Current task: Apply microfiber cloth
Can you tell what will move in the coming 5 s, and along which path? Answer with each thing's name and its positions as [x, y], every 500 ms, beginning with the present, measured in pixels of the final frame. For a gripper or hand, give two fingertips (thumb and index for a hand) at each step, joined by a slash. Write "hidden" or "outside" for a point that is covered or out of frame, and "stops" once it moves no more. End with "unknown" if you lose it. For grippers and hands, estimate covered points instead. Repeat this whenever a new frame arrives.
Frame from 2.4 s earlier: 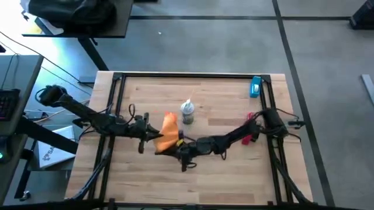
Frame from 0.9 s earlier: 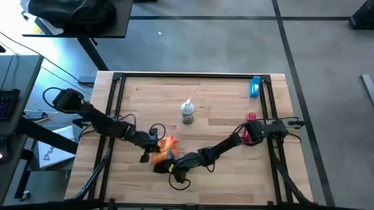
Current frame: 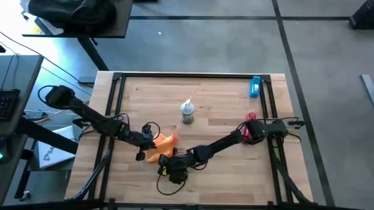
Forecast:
orange microfiber cloth: [161, 148] [160, 146] [160, 147] [160, 148] [160, 149] [160, 149] [160, 149] [160, 149] [160, 149] [162, 149] [170, 152]
black smartphone: [169, 157] [170, 157] [171, 156] [172, 149] [167, 141] [164, 144] [160, 145] [158, 146] [157, 140] [158, 125] [156, 125]
left gripper: [157, 146]/[156, 148] [155, 144]/[154, 148] [156, 144]/[154, 151] [155, 145]/[151, 153] [153, 147]/[149, 153] [154, 151]/[150, 156] [155, 154]/[151, 159] [154, 155]/[152, 158] [154, 149]/[152, 151] [157, 134]/[156, 136] [154, 134]/[153, 137]
right gripper: [161, 162]/[160, 164] [161, 161]/[160, 163] [162, 159]/[160, 161] [162, 154]/[161, 156] [159, 153]/[158, 155] [157, 156]/[155, 159] [155, 159]/[153, 162] [157, 160]/[152, 163] [160, 158]/[154, 162] [167, 150]/[163, 154] [170, 152]/[167, 155]

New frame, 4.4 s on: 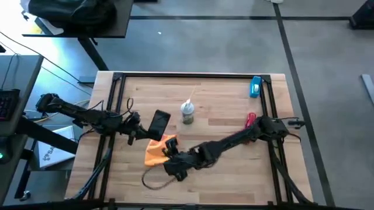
orange microfiber cloth: [160, 149] [168, 152] [176, 155] [180, 153] [167, 135] [163, 141] [161, 139] [163, 140] [172, 139] [158, 144] [157, 135]
black smartphone: [158, 125] [156, 125] [154, 126] [153, 127] [159, 129] [162, 128] [159, 126] [156, 128] [153, 131] [157, 131] [156, 134]
left gripper: [158, 134]/[157, 136] [155, 134]/[153, 137] [152, 135]/[150, 137] [150, 136]/[149, 139] [156, 140]/[155, 142] [157, 139]/[156, 141] [156, 138]/[155, 140] [155, 142]/[154, 144] [155, 148]/[154, 150] [155, 143]/[154, 146] [154, 147]/[153, 149]
right gripper: [166, 150]/[162, 154] [169, 152]/[166, 155] [173, 153]/[171, 156] [174, 151]/[172, 154] [166, 139]/[163, 140] [161, 144]/[158, 145] [160, 144]/[158, 146] [163, 142]/[161, 144] [171, 136]/[169, 138] [154, 141]/[153, 143] [153, 128]/[151, 131]

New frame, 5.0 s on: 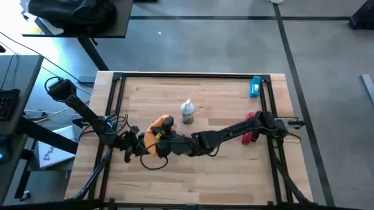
orange microfiber cloth: [157, 135] [157, 142] [157, 143] [158, 141] [159, 139] [155, 143] [151, 141] [157, 121] [156, 113] [149, 119] [147, 124]
black smartphone: [156, 134] [156, 136] [156, 137] [155, 136] [155, 136] [154, 136] [151, 139] [146, 145] [146, 140] [150, 126] [152, 120]
left gripper: [154, 147]/[153, 149] [153, 149]/[152, 151] [153, 149]/[152, 151] [153, 149]/[152, 151] [153, 148]/[151, 151] [153, 148]/[151, 151] [151, 152]/[150, 154] [147, 157]/[146, 159] [147, 151]/[146, 154] [151, 139]/[150, 142] [152, 133]/[151, 136]
right gripper: [153, 128]/[151, 131] [152, 136]/[151, 139] [153, 139]/[152, 141] [156, 137]/[155, 140] [159, 136]/[159, 138] [156, 143]/[155, 146] [153, 142]/[152, 144] [158, 121]/[157, 123] [157, 115]/[157, 118] [150, 125]/[149, 127] [148, 131]/[148, 133]

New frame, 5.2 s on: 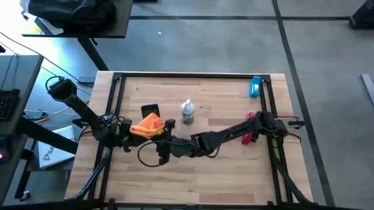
orange microfiber cloth: [147, 126] [147, 124] [156, 129] [167, 135] [196, 134] [195, 145] [195, 141] [194, 136] stops
black smartphone: [152, 120] [154, 118] [151, 115] [147, 117] [148, 120] [161, 125] [165, 128] [170, 131] stops
left gripper: [152, 133]/[151, 136] [154, 132]/[153, 135] [153, 129]/[153, 132] [153, 130]/[153, 132] [154, 132]/[154, 134] [163, 136]/[163, 139] [165, 138]/[165, 140] [167, 139]/[166, 141] [162, 128]/[162, 132] [155, 114]/[156, 120] [147, 102]/[148, 108]
right gripper: [149, 132]/[148, 134] [148, 128]/[148, 131] [163, 133]/[161, 135] [171, 139]/[169, 142] [190, 138]/[189, 141] [191, 147]/[191, 150] [188, 142]/[187, 145] [184, 137]/[184, 140] [186, 130]/[186, 135] [191, 122]/[191, 129] [205, 114]/[203, 122]

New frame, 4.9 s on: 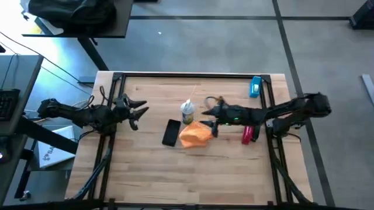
left gripper: [147, 101]/[149, 107] [145, 105]/[146, 109] [143, 109]/[143, 110] [147, 120]/[147, 121] stops
right gripper: [202, 113]/[199, 122] [220, 116]/[219, 122] [238, 120]/[238, 121] [238, 115]/[238, 116] stops
human hand: outside outside outside outside outside outside outside outside [0, 180]/[2, 172] [0, 160]/[1, 150] [0, 152]/[2, 141]

